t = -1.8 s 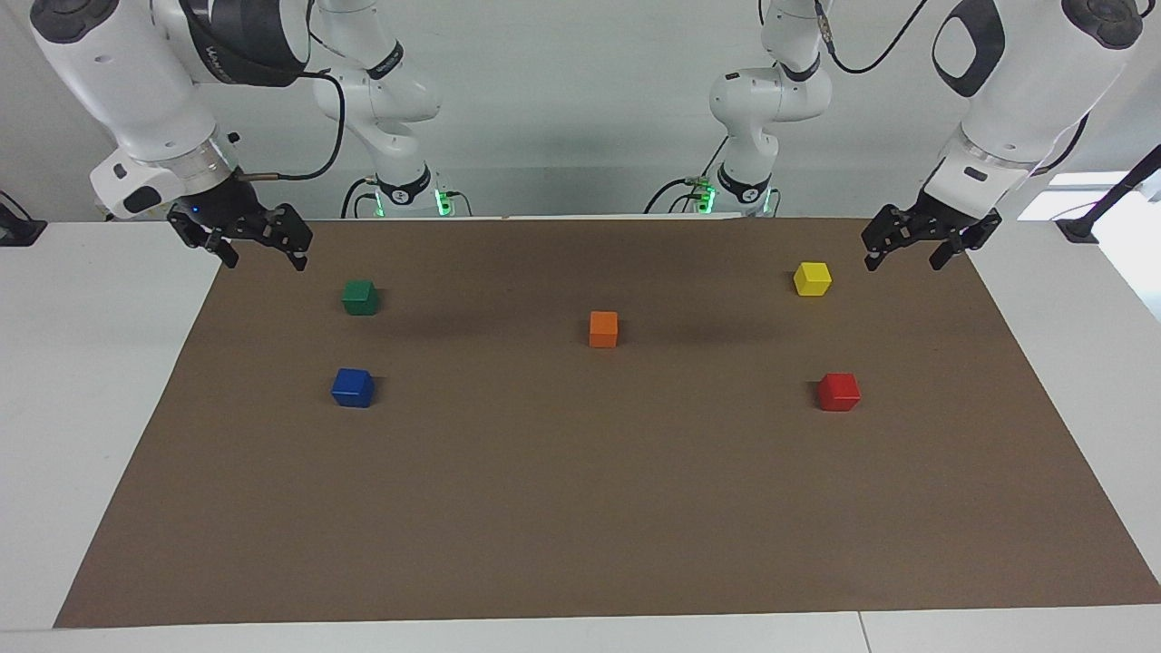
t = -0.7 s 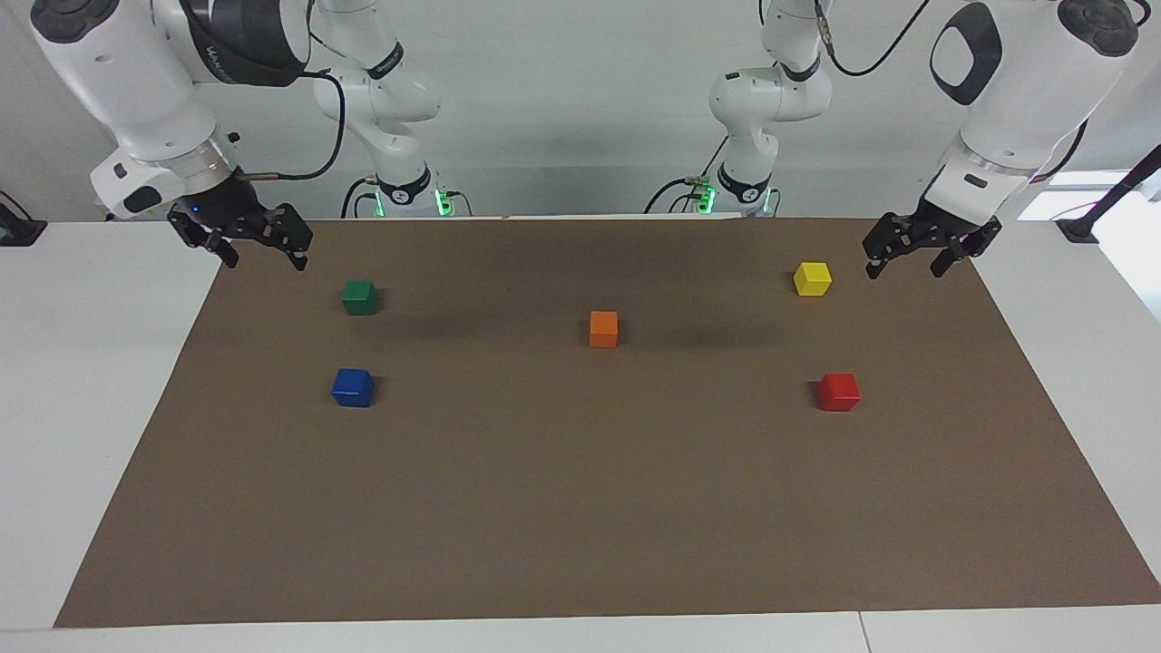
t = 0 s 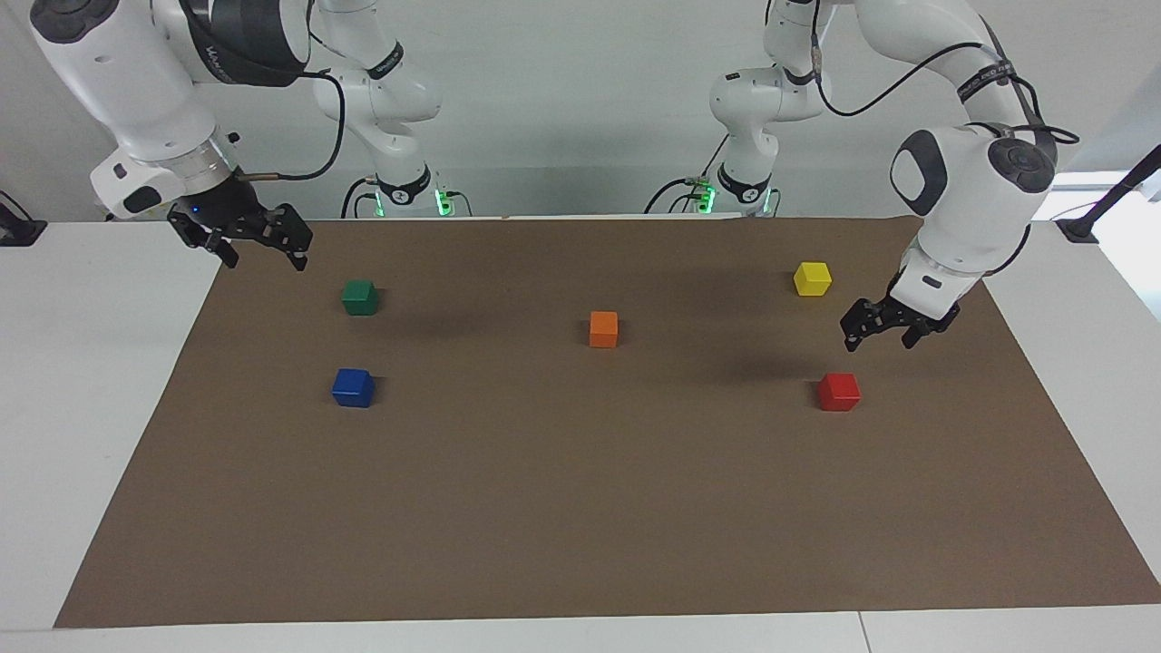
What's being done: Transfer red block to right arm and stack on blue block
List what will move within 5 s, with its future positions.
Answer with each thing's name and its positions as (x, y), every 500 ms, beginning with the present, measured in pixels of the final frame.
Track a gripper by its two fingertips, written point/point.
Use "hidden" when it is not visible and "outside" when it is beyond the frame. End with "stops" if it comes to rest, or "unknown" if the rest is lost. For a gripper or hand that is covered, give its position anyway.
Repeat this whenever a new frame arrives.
red block: (838, 392) (838, 392) (838, 392) (838, 392) (839, 382) (783, 325) (715, 275) (627, 259) (612, 255) (583, 259) (595, 257)
robot's left gripper: (853, 347)/(906, 344) (850, 379)/(901, 375) (825, 395)/(873, 393) (821, 401)/(864, 400) (829, 385)/(855, 381) (793, 316)/(812, 302) (685, 292)/(690, 268) (625, 283)/(625, 255) (612, 277)/(609, 248) (583, 280)/(581, 253) (598, 278)/(595, 250)
robot's right gripper: (235, 261)/(299, 264) (235, 261)/(299, 264) (219, 255)/(281, 260) (266, 263)/(321, 254) (360, 285)/(383, 253) (452, 295)/(450, 256) (541, 285)/(517, 249) (606, 267)/(575, 235) (608, 271)/(576, 239) (614, 271)/(583, 239) (617, 273)/(586, 241)

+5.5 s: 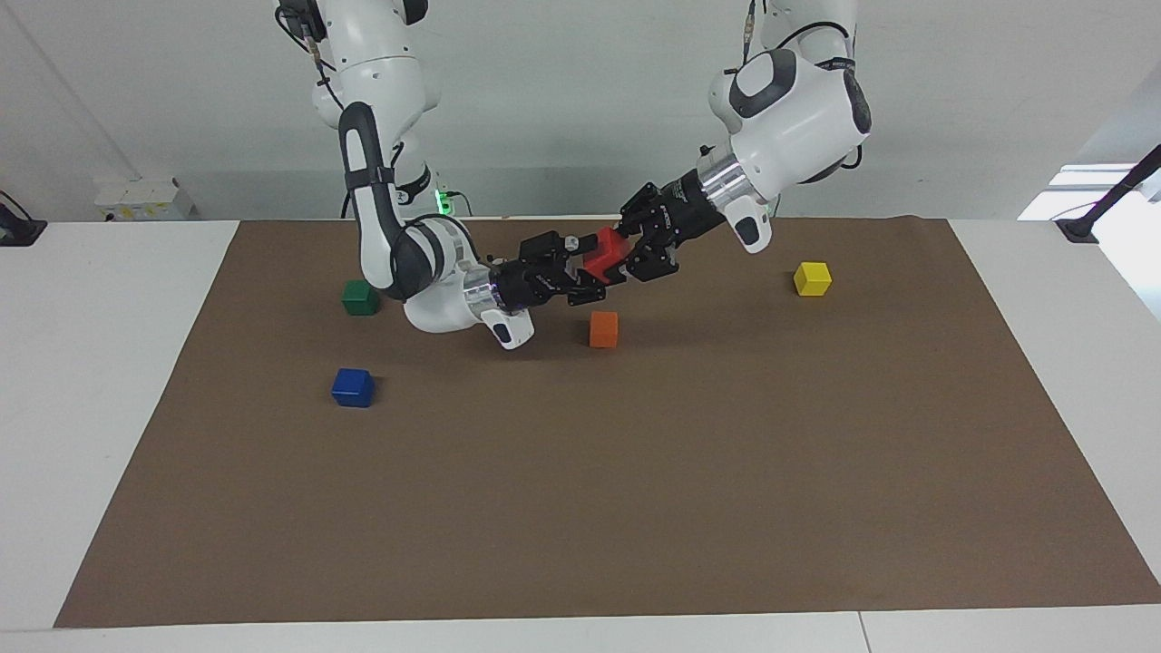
red block: (606, 254) (606, 254) (609, 264) (577, 275) (533, 286) (438, 316) (343, 320) (312, 328) (318, 354) (329, 378) (337, 378)
robot's left gripper: (608, 275)/(604, 247) (609, 276)/(605, 248) (639, 282)/(626, 236) (732, 314)/(711, 271) (808, 329)/(800, 292) (830, 334)/(852, 303) (865, 307)/(917, 289) (844, 274)/(898, 257) (831, 273)/(886, 263) (839, 275)/(892, 265) (848, 277)/(903, 267)
robot's right gripper: (624, 272)/(597, 240) (627, 269)/(609, 248) (630, 282)/(614, 261) (630, 300)/(623, 279) (540, 308)/(550, 288) (437, 336)/(461, 323) (330, 334)/(365, 329) (295, 340)/(332, 342) (308, 381)/(343, 384) (323, 393)/(354, 398) (325, 391)/(356, 397)

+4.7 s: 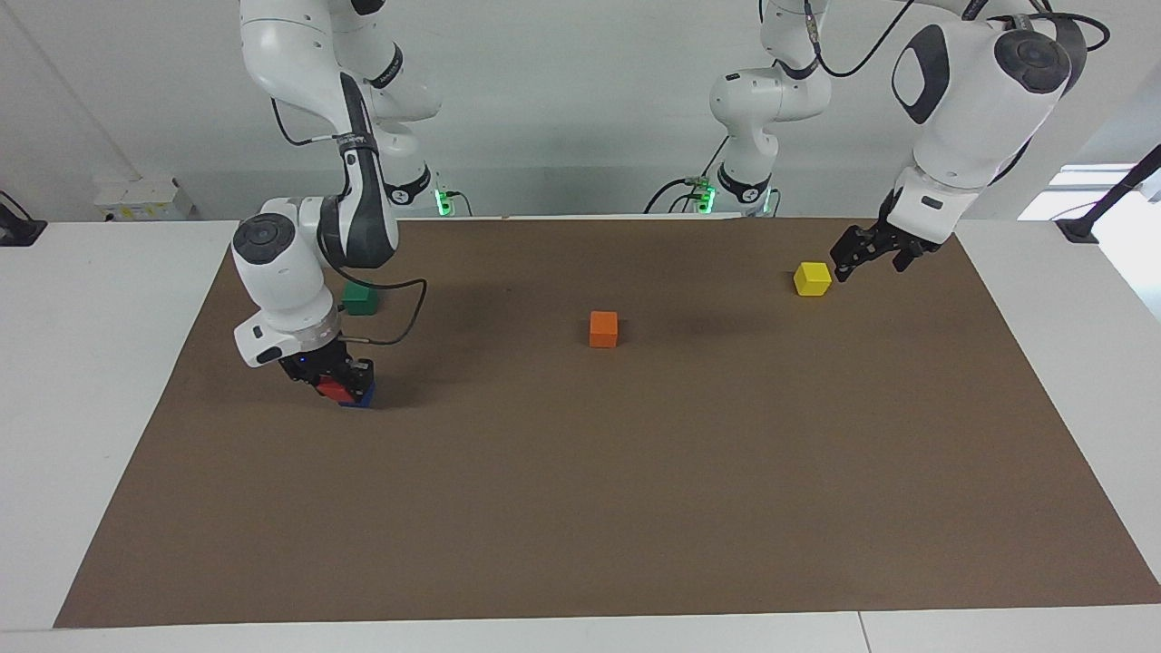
robot's right gripper: (325, 392)/(356, 398) (325, 384)/(356, 389) (323, 380)/(354, 386) (325, 385)/(356, 390) (326, 385)/(357, 390) (323, 384)/(359, 390) (315, 380)/(365, 389) (312, 353)/(368, 360) (281, 276)/(344, 272) (263, 268)/(327, 264) (253, 268)/(318, 265)

